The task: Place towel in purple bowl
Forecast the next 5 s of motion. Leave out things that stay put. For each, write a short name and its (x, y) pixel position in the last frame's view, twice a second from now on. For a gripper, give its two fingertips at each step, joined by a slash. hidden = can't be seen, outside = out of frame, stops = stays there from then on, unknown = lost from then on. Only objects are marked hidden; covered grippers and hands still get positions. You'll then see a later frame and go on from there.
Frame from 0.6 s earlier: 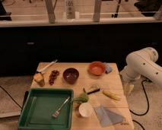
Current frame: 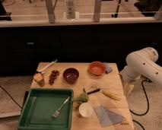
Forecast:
robot's right gripper: (126, 94)/(121, 75) (126, 94)/(121, 75) (127, 95)/(122, 76) (129, 100)/(124, 80) (130, 106)/(124, 85) (128, 110)/(120, 90) (124, 116)/(116, 95) (122, 121)/(113, 100) (120, 124)/(111, 104) (117, 125)/(108, 105) (115, 124)/(105, 105)

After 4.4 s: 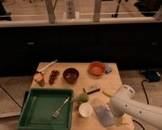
robot's right gripper: (118, 125)/(108, 105) (115, 125)/(106, 105) (113, 123)/(103, 105) (113, 123)/(102, 105) (112, 123)/(102, 105) (112, 122)/(103, 107) (111, 122)/(103, 106) (110, 119)/(105, 109) (110, 115)/(107, 110) (112, 117)/(107, 108) (115, 121)/(104, 104)

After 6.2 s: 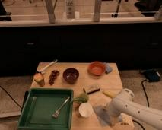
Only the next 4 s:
gray towel: (107, 116) (106, 112) (104, 108) (102, 103) (101, 99) (99, 95) (98, 91) (96, 87) (95, 84)
robot's right gripper: (111, 120)/(105, 109) (109, 115)/(108, 113) (110, 112)/(109, 111) (112, 108)/(112, 106) (106, 100)/(105, 99) (103, 93)/(102, 92) (100, 89)/(100, 88) (99, 84)/(98, 83) (98, 82)/(97, 81)

